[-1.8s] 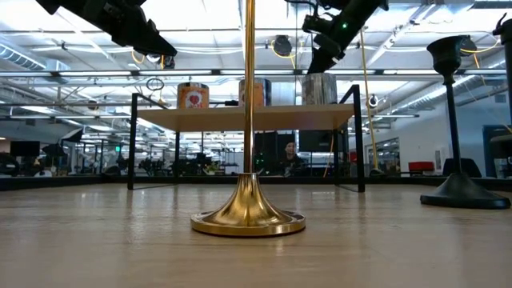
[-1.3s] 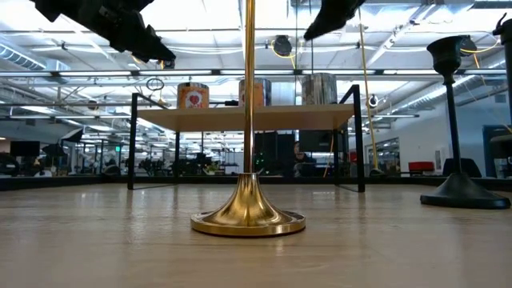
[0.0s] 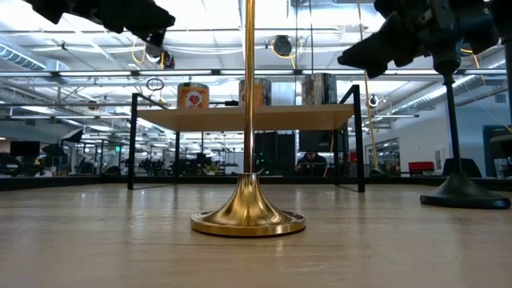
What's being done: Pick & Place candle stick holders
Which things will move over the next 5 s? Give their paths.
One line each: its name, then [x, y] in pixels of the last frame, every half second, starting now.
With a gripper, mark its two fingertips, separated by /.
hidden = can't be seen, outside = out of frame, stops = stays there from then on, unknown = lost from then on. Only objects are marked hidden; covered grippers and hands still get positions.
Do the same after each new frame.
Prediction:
robot's left gripper: [172, 19]/[165, 15] [198, 13]/[170, 1] [212, 23]/[177, 9] [169, 58]/[133, 43] [115, 47]/[74, 29] [107, 63]/[68, 46] [34, 21]/outside outside outside outside outside
robot's right gripper: [345, 53]/[340, 58] [350, 67]/[345, 71] stops

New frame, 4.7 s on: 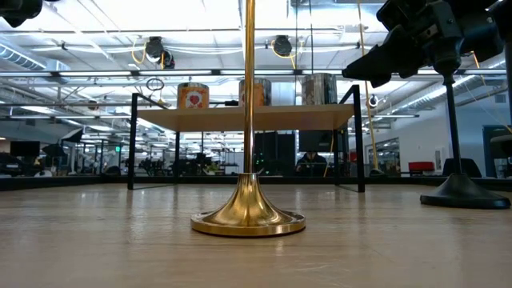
gold candlestick holder: hidden hidden hidden hidden hidden hidden hidden hidden hidden [78, 96] [114, 74]
robot's left gripper: outside outside outside outside outside outside outside outside outside [62, 27]/[59, 27] [126, 25]/[124, 24]

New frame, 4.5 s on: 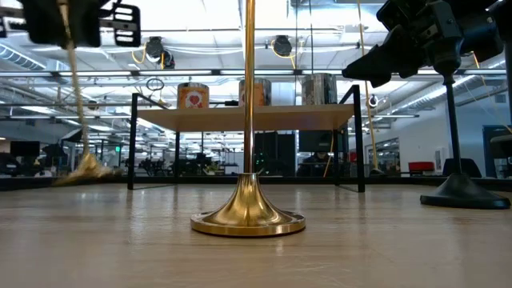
gold candlestick holder: [78, 96] [114, 74] [149, 51] [183, 32] [172, 37] [171, 50] [175, 53] stops
robot's left gripper: [62, 27]/[59, 27] [126, 25]/[124, 24] outside outside [177, 8]/[177, 8] [178, 32]/[178, 32] [184, 36]/[184, 36] [184, 40]/[184, 39] stops

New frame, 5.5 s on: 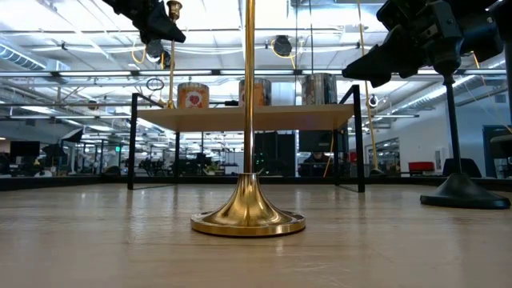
gold candlestick holder: [249, 108] [249, 108] [249, 108] [249, 108] [249, 108] [249, 108] [249, 108] [249, 108] [253, 100] [259, 90] [255, 79]
robot's left gripper: [183, 41]/[183, 40] [183, 41]/[183, 40] [181, 46]/[183, 40] [166, 22]/[165, 12] [139, 3]/outside [143, 11]/outside [184, 15]/outside outside outside outside outside
robot's right gripper: [350, 67]/[345, 72] [339, 33]/[336, 36] [339, 23]/[334, 27] outside outside [388, 0]/[370, 11] outside/[364, 12] outside/[365, 12] [389, 1]/[362, 11] [380, 4]/[354, 11] [361, 10]/[341, 19]

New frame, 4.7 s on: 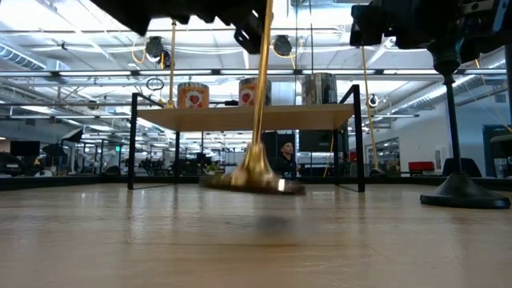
gold candlestick holder: [173, 55] [173, 55] [173, 55] [173, 55] [173, 55] [173, 55] [173, 55] [166, 55] [159, 55] [153, 54] [146, 54]
gold candlestick holder: [261, 86] [251, 74] [242, 62] [232, 50] [242, 50] stops
robot's left gripper: outside outside [234, 11]/[235, 10] [238, 36]/[238, 35] [236, 42]/[238, 39] [236, 43]/[239, 36] [233, 26]/[236, 18] [218, 18]/[219, 9] [201, 4]/outside [197, 4]/outside outside
robot's right gripper: [379, 5]/[353, 12] [345, 20]/[331, 30] [344, 16]/[330, 28] stops

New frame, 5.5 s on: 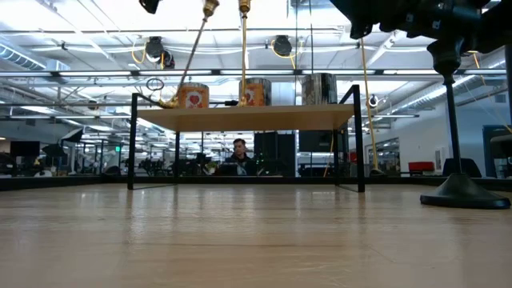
gold candlestick holder: [191, 54] [163, 59] [175, 61] stops
robot's left gripper: outside [173, 39]/[173, 35] [161, 56]/[163, 53] [177, 66]/[180, 65] [173, 54]/[174, 51] [157, 25]/[151, 17] [158, 26]/[152, 19] [161, 22]/[155, 15] stops
robot's right gripper: outside outside/[330, 2] outside/[330, 1] outside/[330, 2] outside/[330, 4] outside/[386, 16] [468, 3]/[420, 24] outside/[421, 9] outside/[422, 0] outside/[413, 3] [440, 46]/[404, 60]

